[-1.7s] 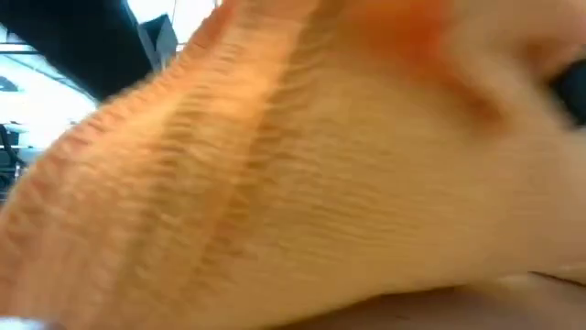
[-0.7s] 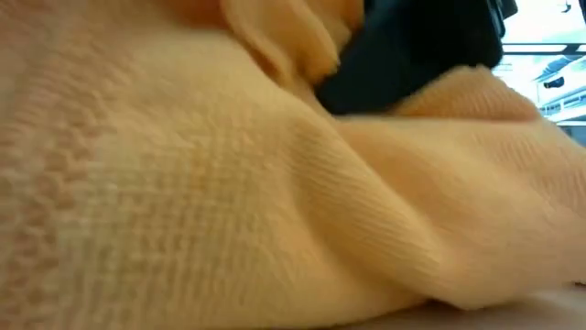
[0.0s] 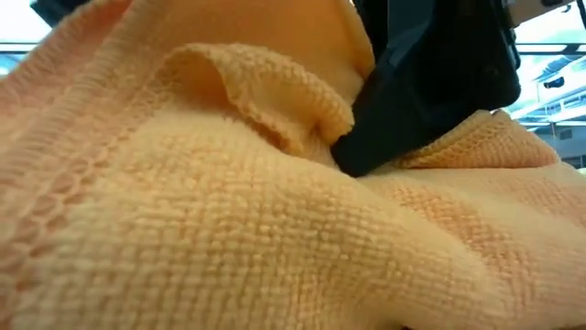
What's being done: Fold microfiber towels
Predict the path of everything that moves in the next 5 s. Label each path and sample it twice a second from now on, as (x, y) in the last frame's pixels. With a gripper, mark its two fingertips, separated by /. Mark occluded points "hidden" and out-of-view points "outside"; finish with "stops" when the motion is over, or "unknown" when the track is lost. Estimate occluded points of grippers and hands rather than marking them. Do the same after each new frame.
orange microfiber towel: (293, 188) (298, 194) (302, 200) (307, 206) (322, 216) (336, 225) (348, 229) (348, 231) (348, 233) (344, 234) (343, 234)
robot's left gripper: (172, 90)/(162, 73) (38, 268)/(15, 275) (230, 248)/(230, 250) (181, 260)/(179, 263) (204, 254)/(203, 256) (208, 253)/(207, 254) (206, 204)/(203, 205) (270, 44)/(270, 38) (257, 207)/(257, 207) (232, 186)/(232, 185) (247, 159)/(247, 155)
robot's right gripper: (345, 160)/(334, 163) (349, 154)/(337, 158) (335, 162)/(324, 167) (347, 184)/(330, 192) (340, 185)/(303, 215) (334, 210)/(301, 224) (313, 217)/(291, 220) (303, 215)/(285, 217) (312, 219)/(291, 220) (319, 220)/(293, 220) (318, 220)/(293, 220)

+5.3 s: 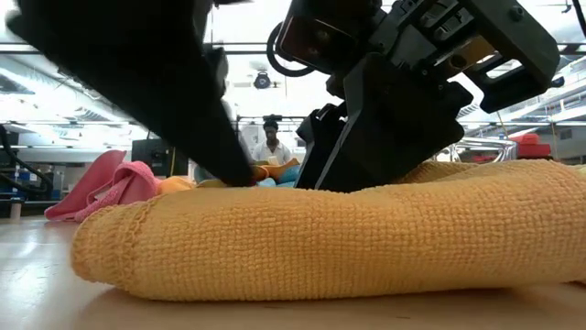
orange microfiber towel: (343, 234) (343, 233) (334, 233) (330, 233) (331, 235) (319, 229) (316, 207) (316, 183) (316, 158) (329, 111) (341, 104)
robot's left gripper: (248, 197)/(245, 194) (255, 210)/(257, 214) (237, 208)/(243, 220) (242, 199)/(248, 203) (247, 195)/(253, 196) (248, 195)/(257, 192) (195, 94)/(191, 76) (197, 80)/(193, 59) (200, 79)/(197, 61) (199, 79)/(196, 64) (197, 80)/(194, 67)
robot's right gripper: (317, 219)/(293, 220) (320, 217)/(293, 218) (321, 217)/(294, 218) (342, 145)/(324, 168) (350, 229)/(349, 245) (342, 259)/(340, 262) (349, 235)/(348, 235) (343, 153)/(342, 154) (341, 119)/(340, 121) (353, 84)/(353, 85) (352, 97)/(352, 98)

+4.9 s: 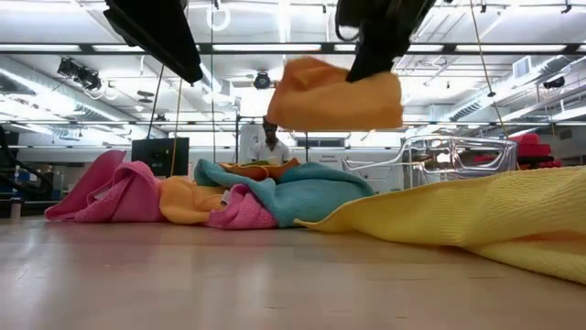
orange microfiber towel: (335, 98) (366, 128) (385, 145) (410, 143) (409, 162) (410, 155) (401, 155) (396, 169) (391, 183) (386, 191) (382, 192)
robot's left gripper: (198, 79)/(195, 65) (179, 96)/(174, 89) (201, 106)/(198, 105) (218, 97)/(219, 99) (230, 105)/(230, 105) (231, 107)/(231, 107) (230, 105)/(230, 105) (223, 102)/(223, 103) stops
robot's right gripper: (349, 87)/(349, 88) (373, 114)/(373, 115) (394, 134)/(394, 134) (414, 128)/(415, 129) (409, 151)/(409, 152) (413, 140)/(414, 141) (402, 135)/(401, 135) (389, 151)/(388, 151) (386, 177)/(384, 177) (383, 188)/(379, 188) (384, 183)/(373, 181)

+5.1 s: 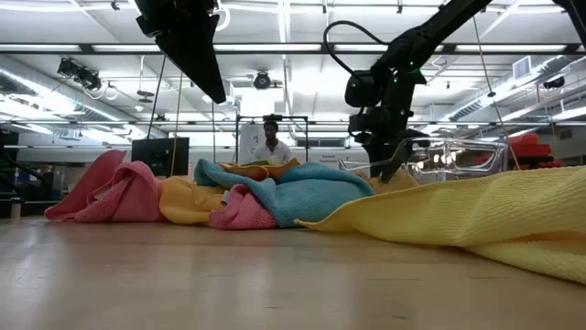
orange microfiber towel: (381, 192) (381, 193) (381, 193) (379, 195) (377, 196) (377, 196) (375, 197) (371, 197) stops
clear plastic bin: (426, 180) (426, 180) (426, 180) (425, 180) (425, 181) (425, 181) (420, 181) (412, 182) stops
robot's left gripper: (222, 102)/(223, 102) (219, 101)/(220, 101) (219, 100)/(219, 100) (207, 102)/(207, 101) (211, 101)/(211, 100) (217, 97)/(218, 96) (213, 97)/(214, 96) (199, 92)/(199, 91) (200, 92)/(200, 91) (232, 96)/(232, 95) (273, 96)/(275, 94)
robot's right gripper: (383, 182)/(373, 180) (382, 165)/(374, 163) (380, 188)/(373, 185) (387, 212)/(379, 207) (377, 187)/(371, 185) (385, 190)/(381, 190) (351, 184)/(349, 183) (353, 213)/(351, 212) (352, 180)/(351, 179) (367, 114)/(367, 119) (425, 88)/(418, 98)

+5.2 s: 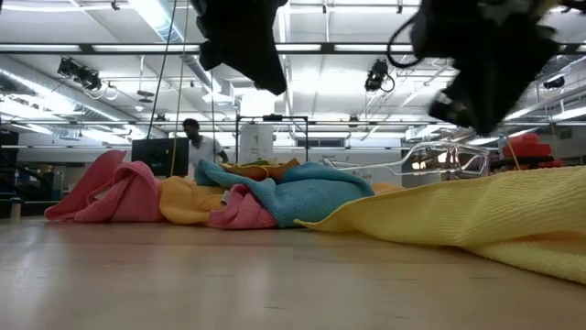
yellow microfiber towel: (494, 220) (494, 220) (494, 220) (501, 187) (503, 133) (481, 93) (456, 121) (451, 120) (446, 119) (459, 119) (463, 117)
robot's left gripper: (283, 92)/(286, 90) (288, 79)/(289, 77) (280, 61)/(280, 59) (317, 23)/(318, 20) outside outside outside outside (431, 13)/outside (368, 78)/(385, 61) outside
robot's right gripper: (505, 125)/(491, 137) outside/(563, 141) outside outside outside outside outside outside outside outside outside

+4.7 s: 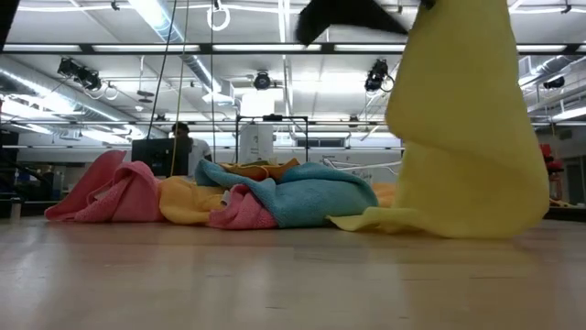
yellow microfiber towel: (464, 119) (462, 115) (464, 112) (465, 113) (465, 113) (465, 110) (481, 95) (467, 96) (424, 50) (385, 24) (369, 65)
robot's left gripper: (415, 24)/outside outside (401, 51)/(413, 34) (404, 70)/(414, 58) (395, 141)/(428, 117) (492, 59)/(528, 13) outside outside outside outside outside

